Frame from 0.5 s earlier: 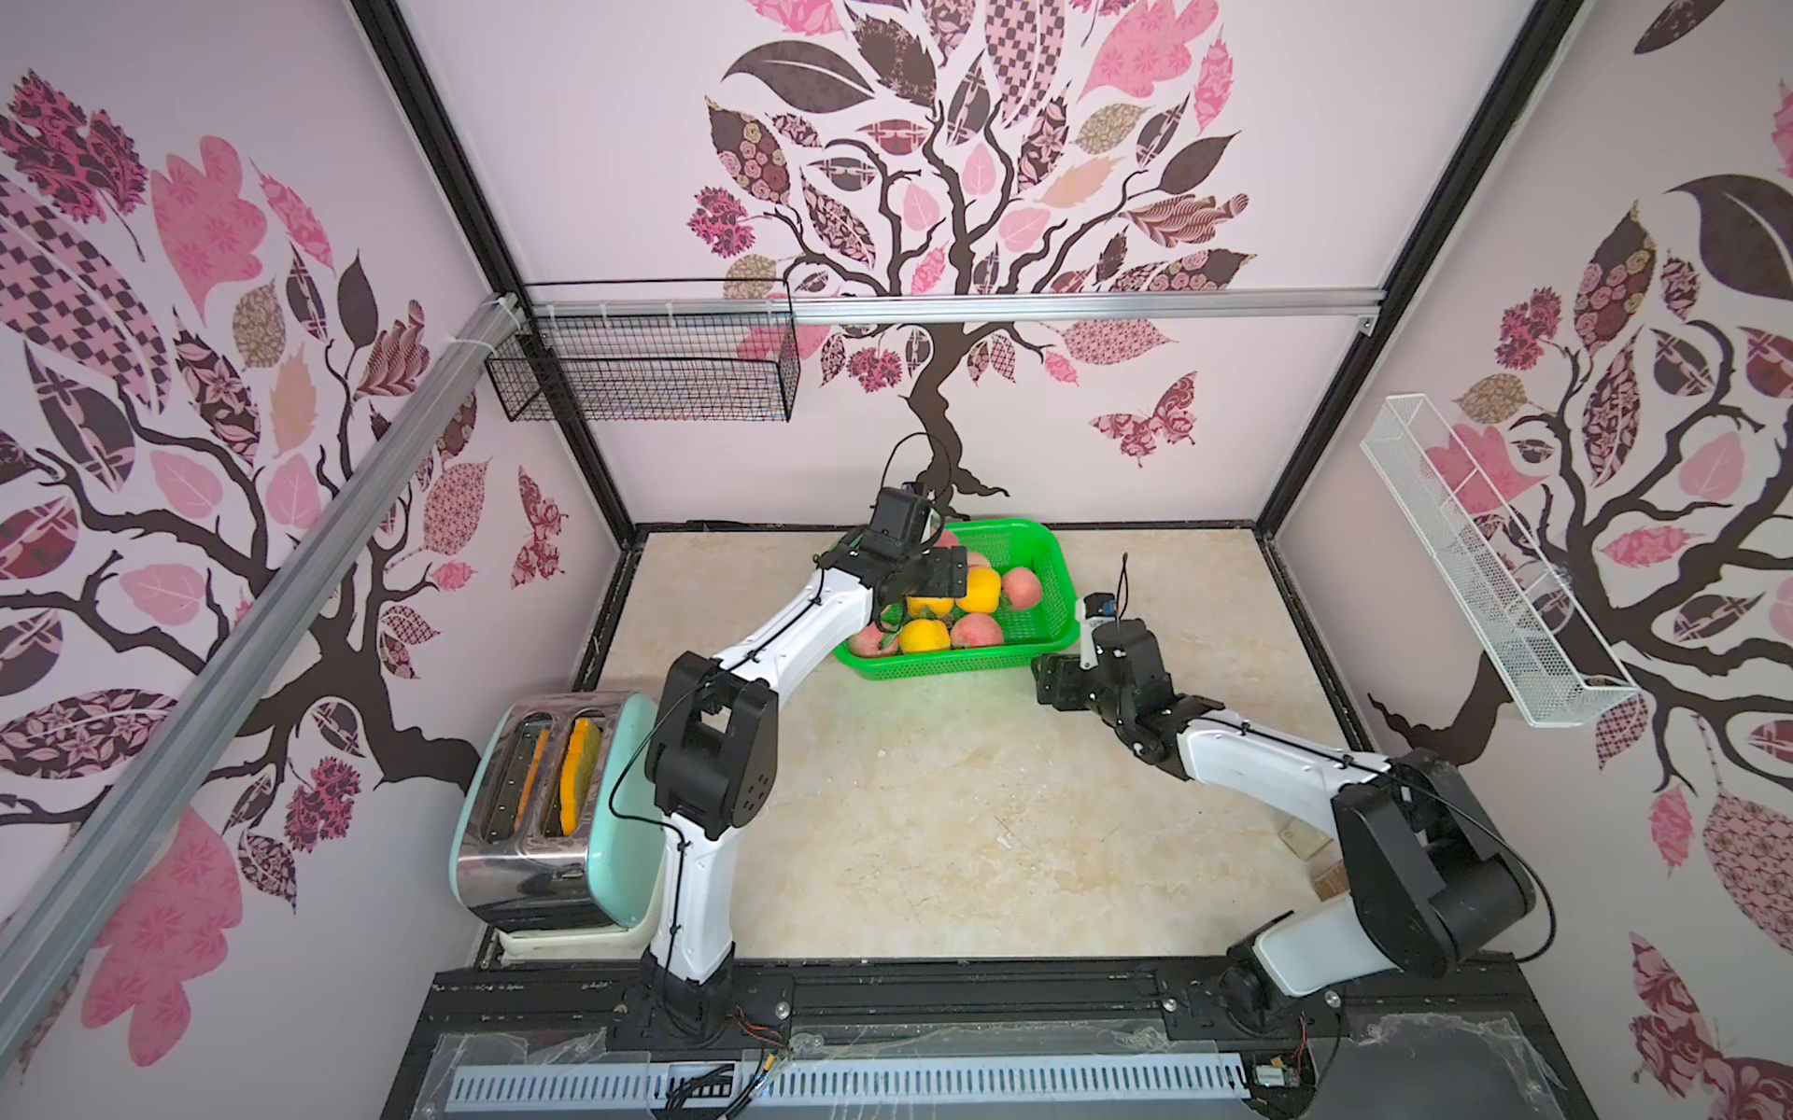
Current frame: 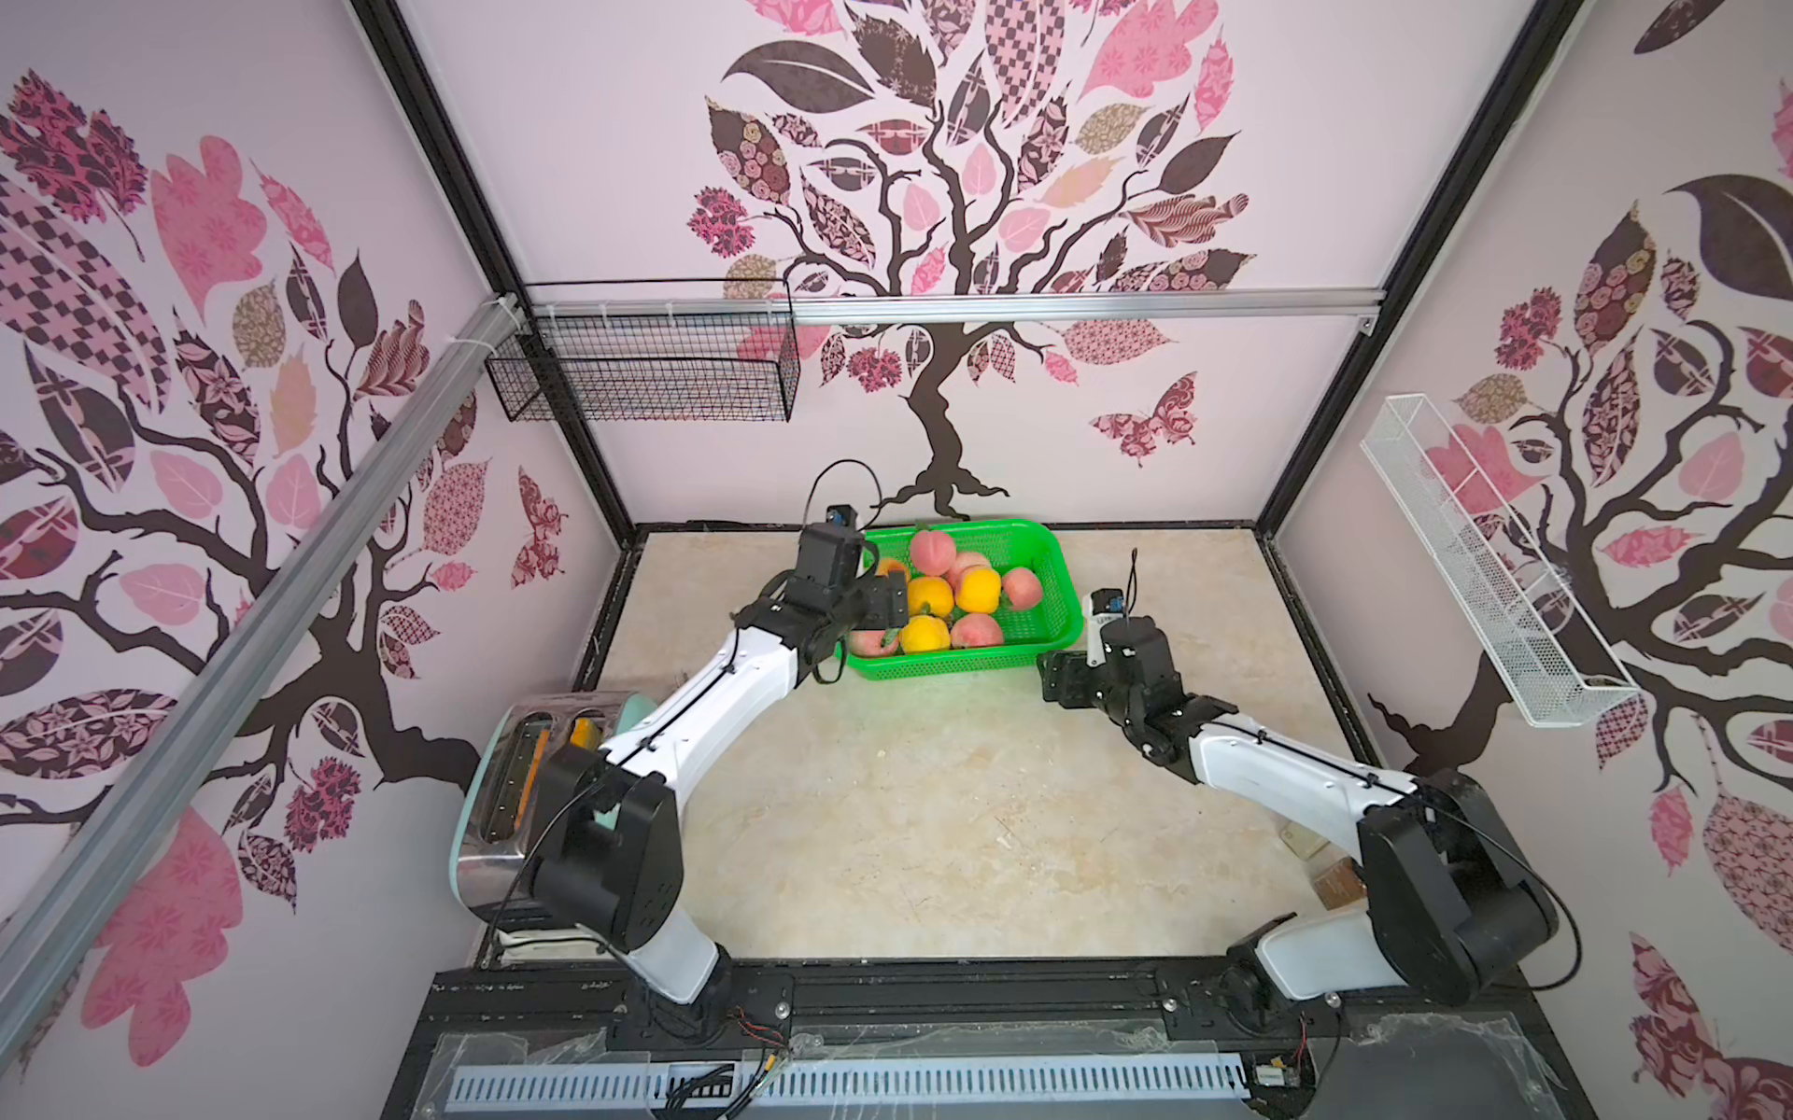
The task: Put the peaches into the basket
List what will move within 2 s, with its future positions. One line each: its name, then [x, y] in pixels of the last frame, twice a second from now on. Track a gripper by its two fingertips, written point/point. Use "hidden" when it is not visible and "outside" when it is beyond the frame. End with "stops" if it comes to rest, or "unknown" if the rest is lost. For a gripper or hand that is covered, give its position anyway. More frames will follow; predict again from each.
robot's left gripper: [840, 589]/[902, 588] [699, 642]/[766, 615] [643, 691]/[710, 652] [624, 714]/[691, 676] [649, 696]/[716, 671]
robot's right gripper: [1040, 657]/[1092, 656] [1105, 608]/[1174, 613] [1186, 615]/[1264, 638] [1200, 662]/[1274, 690] [1175, 652]/[1249, 672]

